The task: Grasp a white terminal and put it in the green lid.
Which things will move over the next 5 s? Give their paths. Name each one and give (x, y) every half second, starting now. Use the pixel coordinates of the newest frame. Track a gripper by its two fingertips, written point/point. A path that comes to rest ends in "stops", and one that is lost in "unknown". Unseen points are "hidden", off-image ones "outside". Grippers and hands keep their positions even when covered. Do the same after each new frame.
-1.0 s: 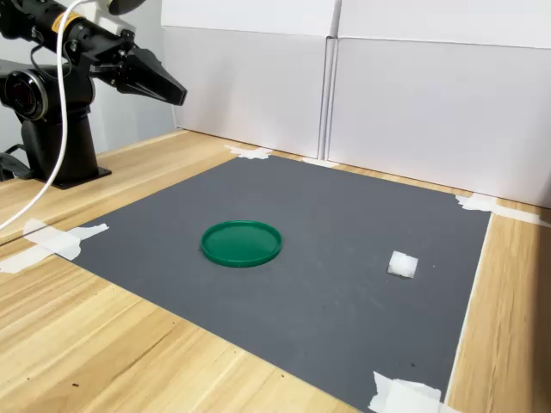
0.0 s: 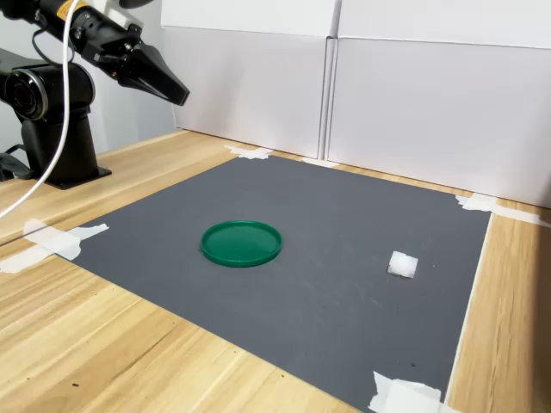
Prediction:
white terminal block: (402, 264) (402, 264) (402, 264) (402, 264) (402, 264) (402, 264) (402, 264) (404, 260) (408, 251) (386, 235) (326, 210)
black robot gripper: (183, 101)/(186, 97) (241, 85)/(243, 82) (284, 94)/(285, 90) (317, 114)/(311, 113) (365, 139)/(348, 134) (411, 180)/(387, 167) (414, 231)/(390, 212) (414, 255)/(392, 235) (417, 255)/(399, 239) (393, 244)/(380, 232) (329, 219)/(323, 207)

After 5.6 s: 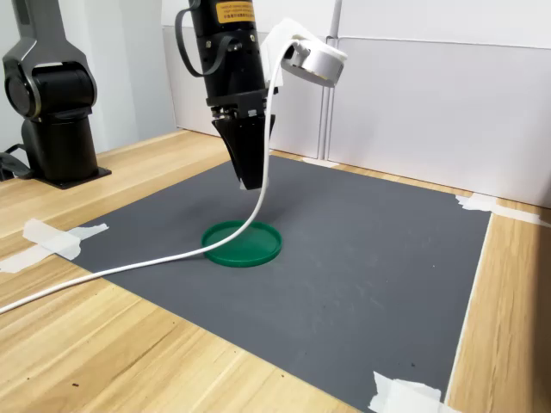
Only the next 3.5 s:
white terminal block: (254, 179) (246, 206) (242, 224) (242, 228) (242, 232) stops
black robot gripper: (253, 188)/(255, 178) (247, 215)/(247, 204) (244, 231)/(243, 220) outside outside outside outside (151, 70)/(152, 65)

